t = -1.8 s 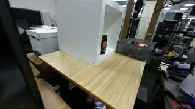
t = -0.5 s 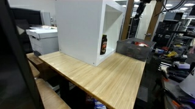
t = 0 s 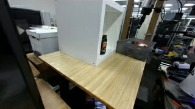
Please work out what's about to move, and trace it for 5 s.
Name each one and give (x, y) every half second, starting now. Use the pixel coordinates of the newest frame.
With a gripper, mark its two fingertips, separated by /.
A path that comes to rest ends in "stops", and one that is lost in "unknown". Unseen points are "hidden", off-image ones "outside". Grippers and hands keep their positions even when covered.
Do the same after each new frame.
bear-shaped honey bottle: (131, 47) (131, 47) (131, 47) (131, 47) (131, 47) (132, 47) (133, 45) (137, 39) (141, 37) (145, 36) (144, 37)
gripper: (140, 26)/(138, 27) (140, 27)/(138, 29) (140, 37)/(139, 41) (135, 38)/(132, 43) (136, 43)/(133, 46) (135, 44)/(133, 46) (136, 42)/(134, 44) (139, 36)/(138, 38) (143, 33)/(143, 35) (146, 31)/(148, 32) (145, 31)/(148, 31)

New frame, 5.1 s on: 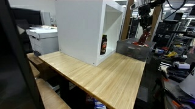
bear-shaped honey bottle: (144, 37) (143, 40) (141, 48) (141, 53) (141, 56) (141, 58) stops
gripper: (145, 32)/(148, 32) (143, 35)/(147, 35) (141, 43)/(144, 44) (142, 47)/(145, 48) (141, 50)/(145, 51) (142, 52)/(146, 54) (142, 53)/(146, 55) (142, 53)/(146, 55) (139, 49)/(145, 53) (140, 38)/(143, 38) (142, 33)/(143, 33)

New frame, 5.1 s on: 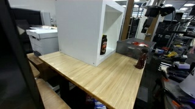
bear-shaped honey bottle: (142, 59) (142, 59) (142, 59) (142, 59) (142, 59) (142, 59) (142, 59) (142, 59) (141, 59) (139, 59) (136, 58)
gripper: (142, 33)/(144, 33) (140, 31)/(140, 32) (142, 29)/(140, 31) (146, 34)/(145, 35) (146, 38)/(146, 39) (145, 43)/(145, 45) (143, 47)/(143, 50) (143, 51)/(142, 55) (143, 53)/(143, 56) (142, 52)/(141, 55) (138, 51)/(137, 53)

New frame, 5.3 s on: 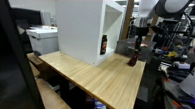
bear-shaped honey bottle: (134, 58) (129, 57) (125, 56) (121, 55) (118, 54) stops
gripper: (137, 51)/(136, 54) (133, 51)/(132, 54) (126, 49)/(125, 52) (120, 48)/(119, 51) (119, 47)/(117, 51) (121, 42)/(119, 46) (126, 42)/(123, 46) (124, 42)/(121, 44) (124, 45)/(121, 47) (122, 48)/(120, 50) (121, 48)/(119, 49)

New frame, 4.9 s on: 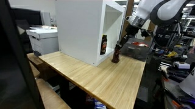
bear-shaped honey bottle: (116, 54) (116, 54) (116, 54) (116, 54) (115, 54) (113, 50) (111, 46) (110, 46) (108, 46) stops
gripper: (120, 48)/(119, 49) (121, 47)/(118, 49) (121, 45)/(117, 48) (119, 46)/(117, 48) (118, 47)/(117, 48) (116, 42)/(114, 44) (114, 39)/(112, 40) (112, 39)/(111, 41) (110, 39)/(109, 41) (108, 39)/(106, 40) (108, 38)/(106, 40)

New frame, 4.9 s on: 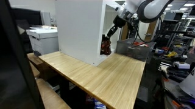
bear-shaped honey bottle: (107, 46) (107, 46) (107, 46) (107, 46) (107, 46) (108, 46) (111, 46) (110, 43) (108, 41) (108, 41) (107, 40)
gripper: (108, 38)/(106, 40) (108, 38)/(106, 40) (108, 39)/(106, 40) (109, 39)/(107, 39) (109, 38)/(107, 39) (109, 39)/(107, 40) (112, 39)/(111, 40) (111, 35)/(109, 36) (112, 36)/(111, 36) (110, 35)/(109, 35) (109, 32)/(107, 32)

